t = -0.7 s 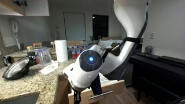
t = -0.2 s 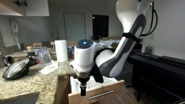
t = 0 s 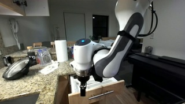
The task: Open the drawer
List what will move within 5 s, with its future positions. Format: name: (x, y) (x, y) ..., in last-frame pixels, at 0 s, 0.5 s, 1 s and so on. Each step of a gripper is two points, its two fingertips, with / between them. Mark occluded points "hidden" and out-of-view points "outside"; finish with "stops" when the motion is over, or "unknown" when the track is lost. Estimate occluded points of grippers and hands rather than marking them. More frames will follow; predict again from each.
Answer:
gripper: (84, 83)/(83, 95) (86, 87)/(85, 98) (83, 83)/(79, 93) (85, 77)/(78, 84) (89, 74)/(80, 77) (94, 77)/(84, 79) (94, 84)/(84, 88) (94, 88)/(84, 91) (91, 91)/(81, 95) (91, 91)/(80, 94) (90, 79)/(79, 83)

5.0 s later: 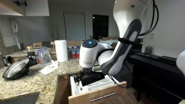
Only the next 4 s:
gripper: (90, 79)/(79, 83) (95, 78)/(84, 83) (107, 84)/(95, 89) (116, 74)/(104, 80) (119, 60)/(108, 64) (123, 53)/(114, 57) (129, 52)/(120, 55) (133, 53)/(124, 55) (133, 52)/(124, 55)

